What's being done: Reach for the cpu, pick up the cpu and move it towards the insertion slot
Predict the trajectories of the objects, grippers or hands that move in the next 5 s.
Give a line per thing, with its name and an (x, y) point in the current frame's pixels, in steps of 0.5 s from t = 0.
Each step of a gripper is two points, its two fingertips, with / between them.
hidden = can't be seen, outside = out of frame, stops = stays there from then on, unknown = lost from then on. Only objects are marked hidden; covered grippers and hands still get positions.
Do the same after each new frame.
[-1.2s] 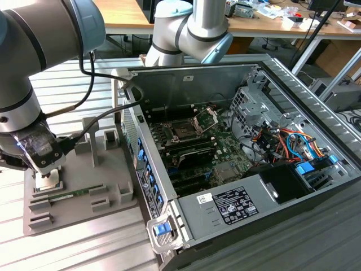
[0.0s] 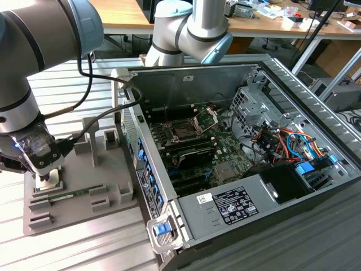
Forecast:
gripper: (44, 174)/(44, 174) (44, 175)/(44, 175) (44, 175)/(44, 175) (44, 175)/(44, 175) (50, 173)/(38, 176) (57, 171)/(30, 177) (59, 170)/(26, 177) stops

